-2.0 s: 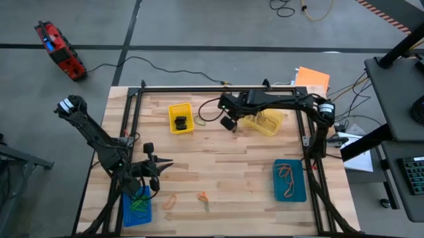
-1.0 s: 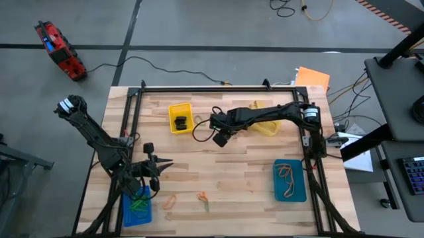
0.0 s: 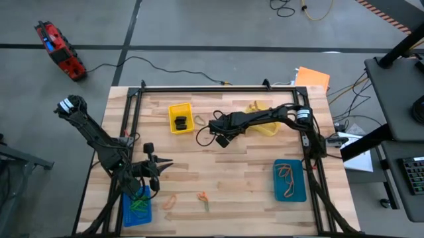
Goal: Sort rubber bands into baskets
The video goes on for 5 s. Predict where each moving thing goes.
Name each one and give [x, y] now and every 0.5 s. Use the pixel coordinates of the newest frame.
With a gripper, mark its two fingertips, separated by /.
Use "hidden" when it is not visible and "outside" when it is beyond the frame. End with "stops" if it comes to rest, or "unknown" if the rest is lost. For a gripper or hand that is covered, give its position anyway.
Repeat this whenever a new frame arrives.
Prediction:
black band roll: hidden hidden hidden hidden [203, 164] [199, 163] [194, 162] [194, 161] [195, 162] [194, 153] [192, 145]
robot's left gripper: [173, 161]/[173, 162] [173, 161]/[173, 162] [173, 161]/[173, 163] [175, 165]/[175, 170] [184, 166]/[183, 174] [184, 159]/[184, 168] [185, 158]/[185, 167] [192, 163]/[191, 172] [196, 164]/[195, 172] [196, 166]/[196, 166] [196, 156]/[196, 156]
robot's right gripper: [230, 132]/[234, 128] [231, 132]/[232, 131] [230, 134]/[230, 134] [217, 158]/[217, 158] [203, 171]/[203, 171] [199, 160]/[199, 160] [192, 164]/[192, 164] [192, 164]/[192, 164] [192, 164]/[192, 164] [193, 164]/[193, 164] [195, 167]/[195, 159]

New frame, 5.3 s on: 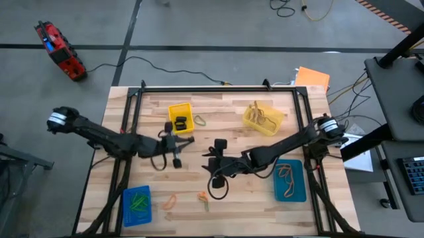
black band roll: [191, 139] hidden hidden [187, 112] stops
robot's left gripper: [194, 142]/[194, 142] [179, 115]/[179, 115] [179, 115]/[179, 115] [179, 109]/[181, 112] [179, 108]/[181, 113] [181, 131]/[182, 137] [178, 142]/[179, 149] [175, 145]/[176, 151] stops
robot's right gripper: [201, 165]/[202, 156] [204, 164]/[205, 155] [205, 164]/[206, 155] [205, 162]/[206, 154] [206, 157]/[207, 149] [205, 133]/[209, 126] [203, 117]/[208, 112] [204, 120]/[207, 116] [204, 122]/[207, 117] [204, 121]/[205, 118] [206, 121]/[206, 121]

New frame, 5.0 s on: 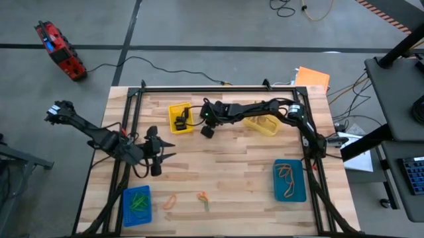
green rubber band: [201, 121] [199, 148] [198, 168] [198, 175] [199, 177] [198, 177] hidden hidden hidden [138, 207] hidden
robot's left gripper: [175, 146]/[176, 153] [180, 150]/[181, 157] [189, 161]/[189, 168] [195, 172]/[194, 181] [200, 178]/[198, 186] [199, 180]/[199, 180] [194, 187]/[194, 187] [152, 201]/[152, 201] [131, 204]/[131, 204] [133, 203]/[133, 205] [142, 200]/[142, 207]
robot's right gripper: [206, 121]/[206, 121] [207, 138]/[207, 138] [203, 164]/[203, 164] [199, 170]/[199, 170] [200, 171]/[200, 171] [200, 171]/[200, 171] [200, 174]/[201, 167] stops

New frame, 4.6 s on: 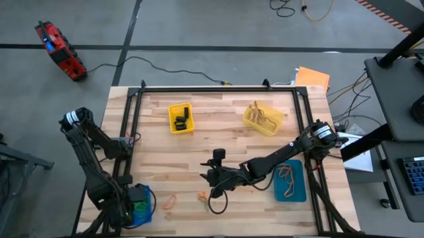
orange rubber band: [170, 202] [170, 202] [170, 202] [170, 202] hidden hidden [178, 196] [183, 188] [188, 179] [190, 176] [191, 176]
robot's left gripper: [133, 202]/[133, 206] [150, 198]/[150, 205] [170, 191]/[170, 198] [170, 197]/[170, 204] [169, 196]/[170, 203] [169, 199]/[169, 201] [172, 197]/[172, 197] [182, 184]/[182, 184] [186, 175]/[186, 175] [183, 181]/[183, 181] [190, 181]/[190, 183]
robot's right gripper: [200, 174]/[201, 165] [204, 174]/[204, 166] [222, 176]/[223, 167] [241, 187]/[242, 178] [241, 188]/[242, 179] [241, 187]/[242, 178] [233, 191]/[233, 182] [214, 185]/[215, 176] [196, 183]/[198, 175] [200, 181]/[201, 172] [204, 180]/[205, 172]

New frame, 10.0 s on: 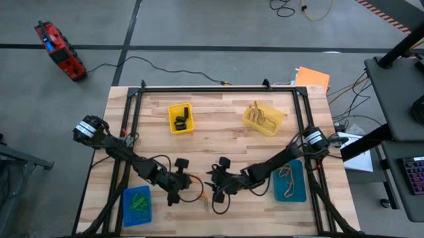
robot's left gripper: [191, 182]/[191, 182] [190, 178]/[189, 182] [189, 181]/[189, 181] [191, 182]/[191, 182] [191, 182]/[191, 182] [188, 175]/[188, 175] [185, 173]/[185, 173] [184, 169]/[184, 169] [184, 167]/[184, 167] [185, 168]/[185, 168] [187, 175]/[186, 179]
robot's right gripper: [204, 182]/[206, 174] [202, 182]/[203, 174] [202, 183]/[203, 174] [199, 183]/[200, 175] [195, 181]/[196, 173] [195, 181]/[195, 173] [196, 180]/[196, 174] [196, 178]/[196, 178] [241, 172]/[241, 172] [289, 176]/[289, 176] [275, 175]/[280, 169]

